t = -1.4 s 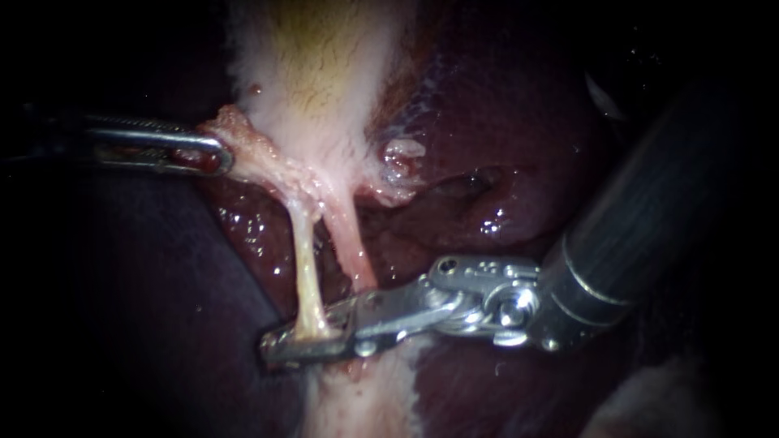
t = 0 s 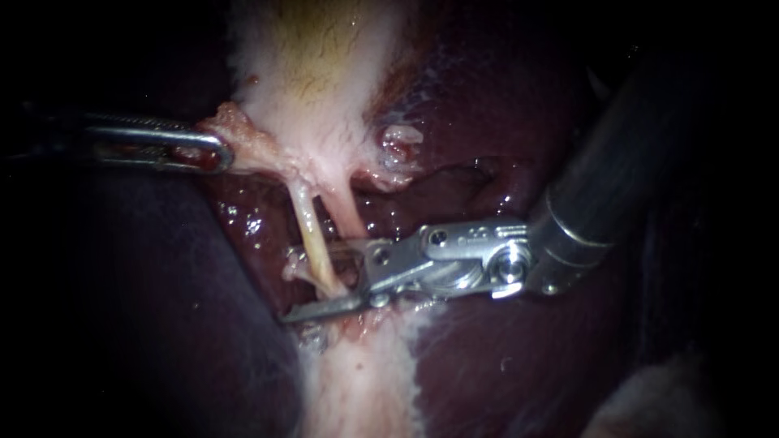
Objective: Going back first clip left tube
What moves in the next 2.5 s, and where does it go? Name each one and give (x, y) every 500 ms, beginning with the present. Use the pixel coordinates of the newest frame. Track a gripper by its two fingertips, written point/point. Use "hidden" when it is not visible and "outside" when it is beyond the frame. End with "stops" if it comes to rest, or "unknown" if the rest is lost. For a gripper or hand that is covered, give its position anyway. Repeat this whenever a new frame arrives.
white surgical clip: (320, 274) (322, 279) (323, 285) (325, 291) (335, 293) (344, 294)
yellowish tube (cystic duct): (313, 240) (314, 242) (314, 245) (315, 247) (330, 249) (346, 251)
gallbladder with pink tissue flap: (316, 83) (316, 83) (316, 83) (316, 83) (325, 84) (333, 85)
left gripper: (226, 144)/(228, 163) (226, 144)/(227, 163) (225, 144)/(226, 164) (224, 144)/(225, 164) (248, 151)/(249, 172) (271, 158)/(273, 179)
right gripper: (290, 254)/(284, 319) (341, 242)/(338, 310) (393, 230)/(392, 302) (444, 218)/(446, 293) (453, 215)/(456, 291) (463, 212)/(466, 290)

